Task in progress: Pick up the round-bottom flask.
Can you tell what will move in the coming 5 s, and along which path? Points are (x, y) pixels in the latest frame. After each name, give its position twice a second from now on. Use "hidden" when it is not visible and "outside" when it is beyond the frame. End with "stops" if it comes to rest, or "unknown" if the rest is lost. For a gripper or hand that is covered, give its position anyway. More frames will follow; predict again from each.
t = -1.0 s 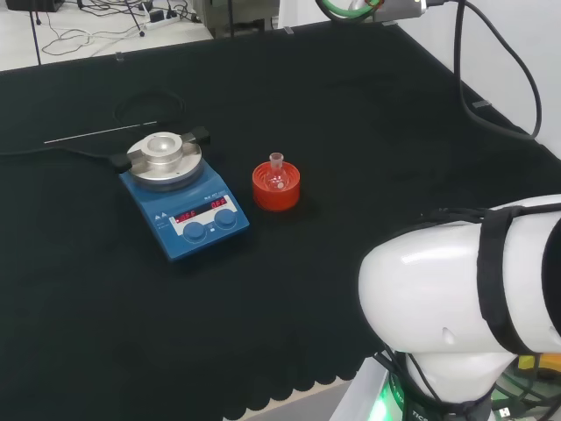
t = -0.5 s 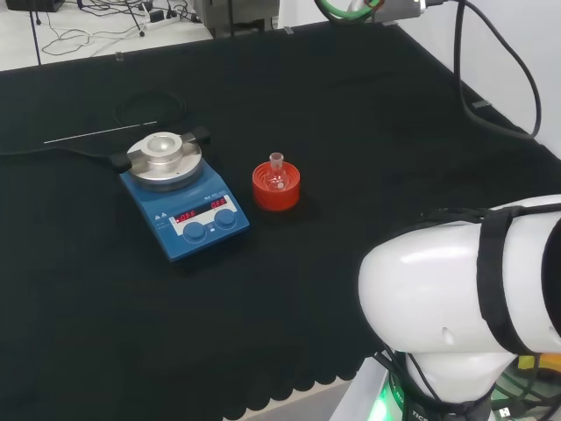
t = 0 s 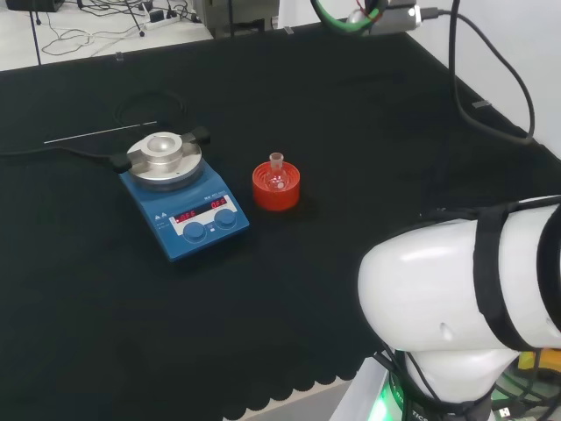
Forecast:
robot's hand: outside (307, 1) (301, 42) (295, 85) (288, 135) (285, 163) (284, 155) (284, 159) (280, 158) (279, 161) (278, 162)

